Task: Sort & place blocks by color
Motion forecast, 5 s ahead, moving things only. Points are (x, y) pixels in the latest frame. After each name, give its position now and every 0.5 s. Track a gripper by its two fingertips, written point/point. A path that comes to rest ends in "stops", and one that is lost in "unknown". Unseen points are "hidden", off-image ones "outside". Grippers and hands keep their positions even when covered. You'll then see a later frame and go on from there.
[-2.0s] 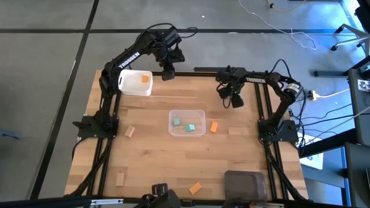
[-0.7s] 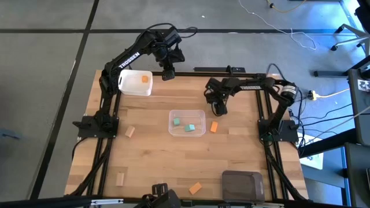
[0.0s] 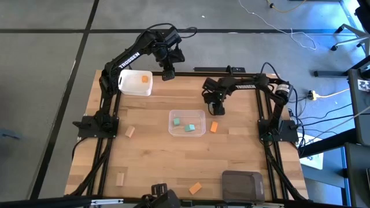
long teal block: hidden hidden (191, 116) (190, 123) (190, 123) (193, 122) (197, 121) stops
robot's left gripper: (173, 69)/(174, 75) (171, 73)/(171, 79) (164, 71)/(164, 78) (155, 77)/(155, 84) (155, 77)/(155, 83) (141, 77)/(144, 83) (120, 105)/(125, 109) (129, 124)/(134, 127) (127, 130)/(132, 133) (129, 128)/(135, 130) (125, 131)/(131, 132)
robot's right gripper: (214, 108)/(214, 103) (208, 103)/(208, 98) (194, 118)/(193, 113) (192, 126)/(192, 121) (192, 125)/(192, 117) (184, 114)/(183, 105) (189, 112)/(187, 102) stops

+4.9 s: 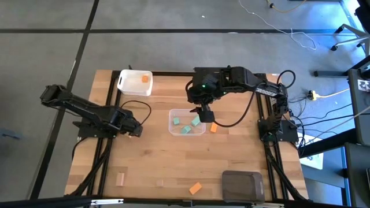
long tan wooden block: (130, 131) hidden hidden hidden (148, 121) (153, 124) (155, 124) (158, 125) stops
robot's left gripper: (125, 131)/(131, 132) (124, 131)/(130, 133) (127, 134)/(131, 136) (137, 130)/(140, 133) (147, 123)/(149, 127) (153, 128)/(154, 131) (154, 128)/(156, 131) (157, 128)/(158, 131) stops
robot's right gripper: (191, 112)/(189, 102) (191, 112)/(188, 102) (191, 112)/(189, 102) (191, 113)/(189, 103) (176, 121)/(171, 112) (164, 124)/(159, 115) (164, 126)/(158, 118) stops

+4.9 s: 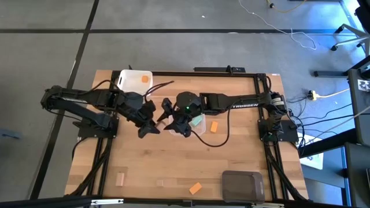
robot's left gripper: (159, 129)/(160, 132) (159, 129)/(159, 132) (159, 128)/(160, 131) (159, 128)/(160, 131) (159, 128)/(159, 132) (157, 130)/(158, 135) (146, 125)/(148, 130) (137, 108)/(140, 113) stops
robot's right gripper: (164, 129)/(157, 121) (163, 128)/(157, 121) (162, 128)/(157, 122) (162, 128)/(157, 123) (161, 128)/(158, 123) (161, 126)/(157, 122) (160, 123)/(157, 118) (174, 114)/(172, 108) (204, 127)/(205, 121) (229, 166)/(231, 161) (234, 181)/(235, 175)

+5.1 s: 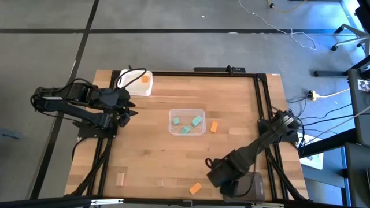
robot's left gripper: (136, 106)/(138, 113) (136, 108)/(138, 115) (136, 108)/(138, 115) (136, 108)/(138, 115) (136, 113)/(137, 120) (141, 127)/(139, 135) (147, 156)/(145, 164) (157, 176)/(156, 185) (159, 179)/(158, 188) (160, 179)/(159, 188) (162, 178)/(161, 186)
robot's right gripper: (233, 182)/(234, 176) (229, 184)/(230, 178) (227, 185)/(227, 178) (228, 182)/(229, 175) (216, 176)/(218, 168) (204, 139)/(208, 131) (217, 111)/(220, 102) (218, 108)/(221, 99) stops

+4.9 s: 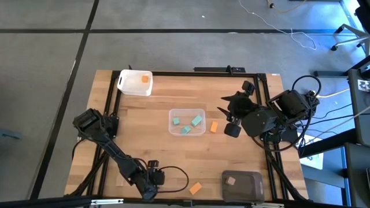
small tan wooden cube: hidden hidden hidden (170, 144) (172, 138) (173, 135) stops
robot's left gripper: (161, 180)/(160, 188) (163, 176)/(162, 182) (167, 167)/(167, 172) (172, 145)/(172, 150) (177, 141)/(175, 145) (177, 137)/(175, 141) (177, 136)/(175, 141) (177, 135)/(175, 139) stops
robot's right gripper: (218, 108)/(221, 99) (218, 108)/(221, 99) (218, 110)/(221, 101) (216, 119)/(217, 109) (195, 131)/(192, 124) (180, 137)/(176, 130) (177, 138)/(173, 131) (177, 137)/(173, 130) (179, 137)/(175, 130) (177, 134)/(173, 127) (175, 135)/(171, 128)

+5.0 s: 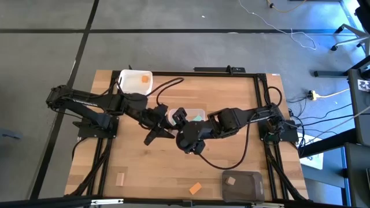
robot's left gripper: (177, 132)/(175, 137) (176, 133)/(175, 137) (178, 131)/(175, 137) (174, 129)/(172, 135) (165, 116)/(163, 123) (158, 112)/(156, 119) (158, 113)/(156, 120) (157, 113)/(155, 120) (157, 113)/(155, 120) (158, 110)/(157, 117) (158, 110)/(157, 117)
robot's right gripper: (175, 135)/(171, 128) (175, 135)/(171, 130) (173, 134)/(170, 129) (174, 135)/(171, 129) (181, 139)/(178, 133) (201, 140)/(199, 134) (207, 158)/(206, 151) (217, 160)/(217, 154) (246, 176)/(246, 170) (246, 181)/(246, 175) (245, 180)/(245, 174)

